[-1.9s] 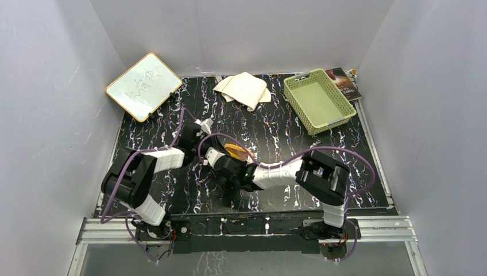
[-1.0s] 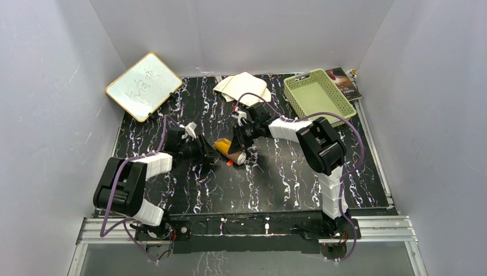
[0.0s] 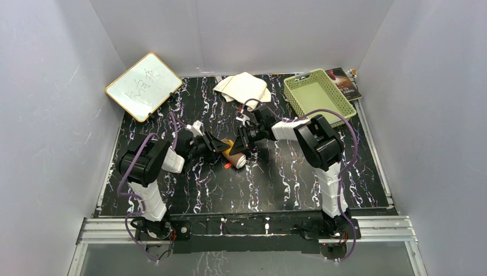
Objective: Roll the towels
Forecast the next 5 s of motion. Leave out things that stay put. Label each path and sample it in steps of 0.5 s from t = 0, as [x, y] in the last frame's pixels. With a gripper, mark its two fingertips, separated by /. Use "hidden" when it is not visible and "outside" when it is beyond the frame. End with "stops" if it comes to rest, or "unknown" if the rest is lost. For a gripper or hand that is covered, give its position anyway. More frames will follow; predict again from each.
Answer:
orange and brown towel: [233, 152] [234, 148] [235, 146] [235, 146] [235, 146] [233, 145] [228, 144] [240, 128] [269, 99] [311, 86] [316, 92]
robot's left gripper: [227, 149]/[230, 146] [226, 142]/[231, 140] [229, 140]/[235, 140] [228, 141]/[235, 141] [228, 141]/[234, 141] [224, 141]/[231, 140] [221, 139]/[229, 138] [197, 122]/[207, 115] [197, 126]/[208, 120] [200, 130]/[210, 124] [201, 135]/[212, 129]
robot's right gripper: [230, 155]/[231, 155] [234, 150]/[245, 147] [235, 151]/[249, 145] [230, 147]/[243, 146] [228, 149]/[241, 148] [228, 151]/[240, 149] [228, 152]/[235, 151] [234, 148]/[240, 150] [266, 98]/[271, 103] [323, 82]/[326, 89] [313, 97]/[317, 103]

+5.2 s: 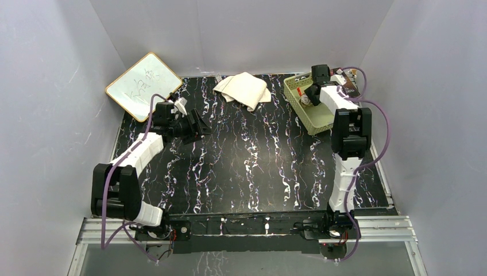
robot's left gripper: [201, 138]/[212, 132] [202, 142]/[213, 136] [201, 143]/[213, 137] [201, 145]/[213, 139] [201, 144]/[213, 139] [201, 145]/[212, 139] [204, 134]/[216, 130] [206, 97]/[218, 94] [211, 95]/[223, 93] [216, 89]/[228, 85] [221, 87]/[221, 86]
robot's right gripper: [310, 96]/[314, 101] [306, 97]/[309, 102] [299, 87]/[306, 98] [299, 87]/[309, 100] [312, 87]/[313, 88] [308, 100]/[310, 101] [305, 96]/[307, 98] [305, 61]/[316, 66] [261, 88]/[278, 85] [246, 106]/[262, 95] [251, 100]/[252, 98]

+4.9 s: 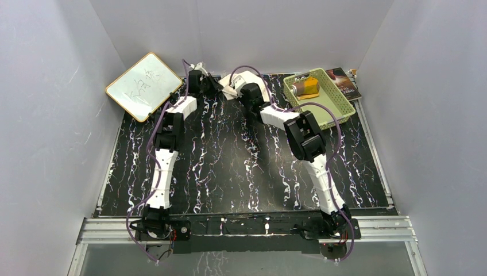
cream towel: [244, 88] [229, 76] [181, 91] [200, 99] [239, 103] [261, 98] [220, 89] [192, 109] [200, 108] [208, 108] [212, 110]
robot's left gripper: [221, 87]/[222, 87] [209, 58]/[209, 57] [146, 18]/[147, 19] [182, 72]/[183, 72] [257, 59]/[257, 59] [238, 34]/[239, 35] [203, 35]/[205, 35] [199, 38]/[200, 38] [206, 42]/[208, 42] [205, 42]/[206, 42] [201, 46]/[202, 46]
robot's right gripper: [250, 100]/[252, 98] [246, 78]/[248, 77] [262, 55]/[294, 30] [239, 124]/[256, 106] [241, 130]/[258, 112] [247, 118]/[268, 103] [257, 115]/[276, 110] [223, 127]/[240, 115] [229, 141]/[246, 126] [225, 156]/[240, 145] [225, 158]/[236, 150]

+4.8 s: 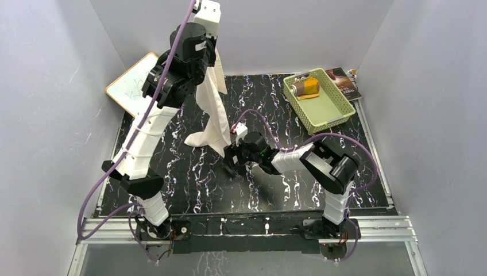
cream towel: [212, 108] [211, 116] [214, 121] [229, 116] [232, 121] [228, 135] [226, 160] [215, 153] [210, 147] stops
robot's left gripper: [202, 43]/[203, 43] [185, 45]/[186, 45] [156, 49]/[157, 49] [148, 77]/[149, 76] [157, 81]/[158, 81] [144, 118]/[145, 117] [159, 135]/[160, 135] [161, 116]/[163, 115] [161, 133]/[170, 128] [166, 137]/[173, 132] [169, 136]/[175, 131]
robot's right gripper: [223, 160]/[237, 150] [235, 158]/[237, 157] [255, 92]/[257, 91] [300, 82]/[302, 82] [291, 91]/[293, 91] [301, 105]/[303, 105] [286, 122]/[288, 121] [265, 101]/[279, 101] [260, 121]/[274, 119] [264, 125]/[275, 126] [266, 127]/[267, 127]

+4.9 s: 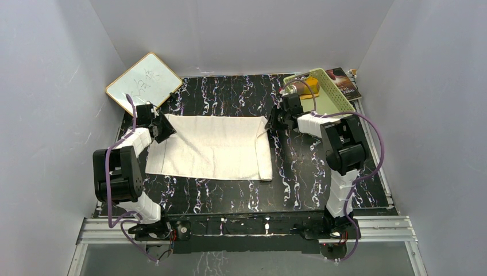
cream towel: [210, 147] [214, 146] [216, 145] [218, 143] [217, 143] [219, 135] [212, 122] [210, 125] [224, 156] [223, 144] [223, 134]
robot's left gripper: [168, 136]/[175, 131] [168, 137]/[175, 131] [161, 116]/[171, 112] [159, 117]/[168, 114] [162, 115]/[166, 114] [162, 111]/[162, 111] [122, 82]/[123, 82] [107, 90]/[109, 89] [151, 134]/[152, 134] [154, 112]/[155, 112] [154, 106]/[155, 106]
robot's right gripper: [265, 127]/[268, 127] [279, 121]/[281, 121] [283, 116]/[284, 116] [281, 119]/[283, 119] [280, 120]/[282, 120] [283, 111]/[284, 111] [294, 77]/[296, 77] [298, 80]/[301, 79] [281, 122]/[283, 122] [279, 107]/[280, 107] [282, 102]/[284, 101]

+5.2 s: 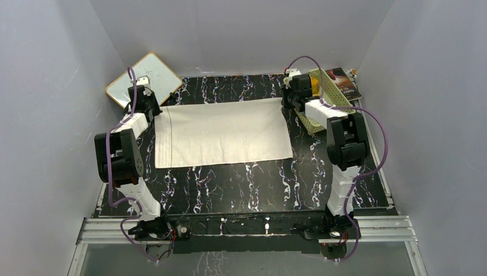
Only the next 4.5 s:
cream towel: [223, 133] [224, 138] [224, 142] [224, 143] [224, 146] [224, 149] [224, 146] [224, 144] [225, 142] [226, 139]
robot's left gripper: [155, 108]/[156, 108] [156, 121]/[157, 120] [154, 128]/[155, 128] [153, 133]/[154, 133] [144, 141]/[153, 134] [143, 131]/[158, 120] [173, 138]/[178, 134] [173, 143]/[179, 138] [161, 134]/[172, 124] [159, 146]/[168, 139]
robot's right gripper: [283, 103]/[285, 103] [285, 110]/[287, 110] [289, 117]/[290, 117] [292, 120]/[293, 120] [292, 135]/[304, 135] [296, 120]/[310, 122] [270, 131]/[273, 131] [277, 133]/[280, 134] [275, 125]/[281, 126] [266, 126]/[273, 127]

